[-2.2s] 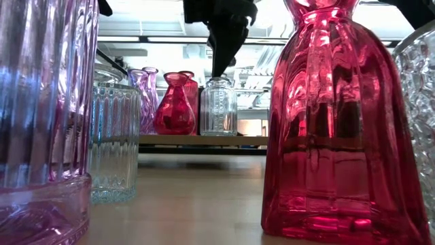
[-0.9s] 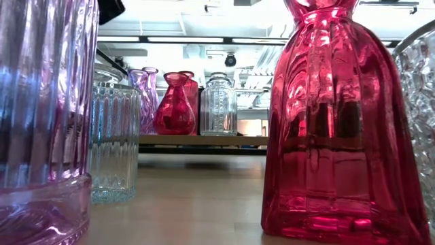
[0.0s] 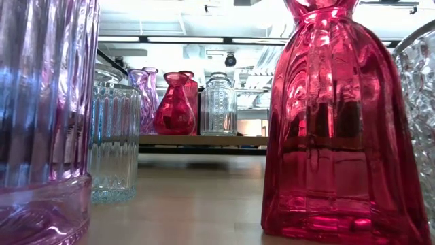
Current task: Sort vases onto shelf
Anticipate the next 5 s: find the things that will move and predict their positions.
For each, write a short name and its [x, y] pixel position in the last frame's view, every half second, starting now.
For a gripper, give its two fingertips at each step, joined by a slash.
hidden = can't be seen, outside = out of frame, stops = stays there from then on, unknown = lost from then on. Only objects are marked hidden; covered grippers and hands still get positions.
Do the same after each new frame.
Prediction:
squat clear ribbed glass vase: [103, 136] [103, 136] [103, 136] [103, 136] [103, 136] [103, 136] [103, 136] [104, 136] [120, 135] [137, 133] [206, 70]
robot's left gripper: outside outside [91, 56]/[53, 52] [147, 23]/[114, 11] [133, 43]/[100, 21] [132, 88]/[102, 74] [131, 89]/[101, 74] [130, 103]/[101, 89] [139, 107]/[127, 102] [153, 99]/[150, 97] [209, 47]/[208, 45]

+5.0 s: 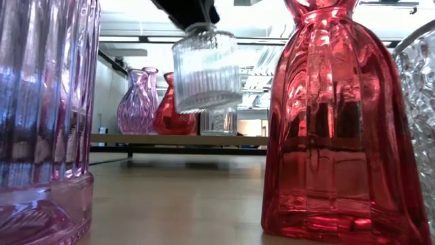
squat clear ribbed glass vase: [206, 70] [215, 63] [207, 69] [209, 72] [215, 79] [218, 94] [221, 104] [221, 107] stops
robot's left gripper: [209, 47]/[208, 45] [217, 41]/[216, 39] [193, 48]/[191, 47] [214, 56]/[214, 55] [221, 65]/[221, 64] [222, 77]/[222, 76] [221, 88]/[221, 88] [222, 90]/[222, 89] [221, 92]/[221, 91] [222, 92]/[222, 91] [223, 88]/[223, 86]

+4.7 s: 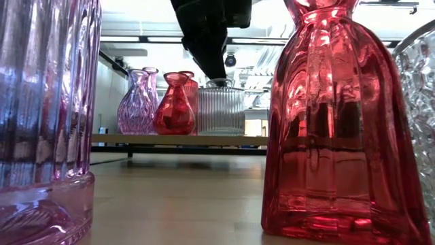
robot's left gripper: [224, 89]/[224, 88] [224, 87]/[224, 85] [224, 86]/[224, 85] [218, 78]/[218, 76] [209, 9]/[210, 4] outside outside outside outside outside outside

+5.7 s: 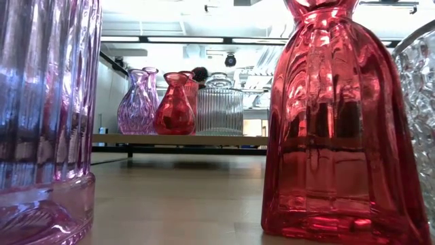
red faceted glass vase: [336, 119] [323, 116] [314, 115] [324, 120] [319, 122] [268, 109] [197, 67] [179, 57] [170, 58] [169, 57] [171, 66]
robot's left gripper: outside outside outside outside outside outside outside [58, 6]/outside [92, 23]/[90, 14] [93, 27]/[92, 18] [92, 29]/[90, 20]
robot's right gripper: outside outside [326, 10]/[325, 31] [318, 14]/[318, 35] [307, 55]/[308, 66] [262, 54]/[262, 56] [205, 33]/[205, 34] [187, 26]/[187, 26] [182, 36]/[182, 36] [182, 34]/[182, 34] [176, 60]/[176, 60]

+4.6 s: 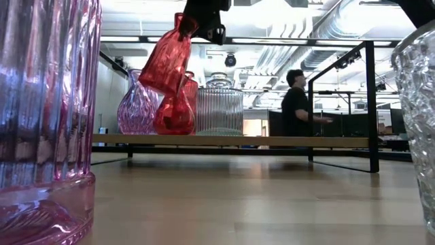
red faceted glass vase: [169, 56] [171, 69] [174, 81] [177, 91] [178, 94] [178, 97] stops
robot's left gripper: [93, 27]/[92, 18] [92, 30]/[91, 21] [93, 30]/[91, 21] [94, 30]/[92, 22] [94, 30]/[92, 22] [94, 30]/[92, 22] [94, 31]/[93, 22] [95, 31]/[94, 22] [74, 27]/[70, 16] outside outside
robot's right gripper: [182, 36]/[182, 36] [176, 61]/[176, 61] [182, 66]/[183, 66] [185, 67]/[185, 68] [185, 66]/[186, 70] [181, 65]/[182, 70] [176, 64]/[177, 68] [166, 57]/[168, 61] [161, 10]/[163, 15] [173, 16]/[175, 21] [237, 21]/[239, 24]

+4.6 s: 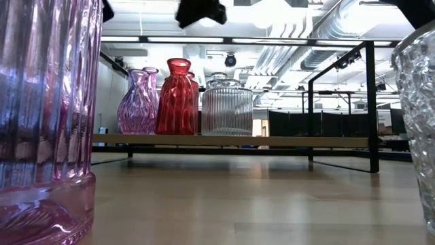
tall purple ribbed glass vase: [34, 109] [34, 109] [34, 109] [34, 109] [34, 109] [34, 109] [34, 109] [34, 109] [34, 109] [25, 109] [13, 105]
robot's right gripper: [178, 18]/[180, 22] [240, 13]/[243, 16] outside outside [357, 26]/[358, 29] [359, 22]/[360, 25] stops

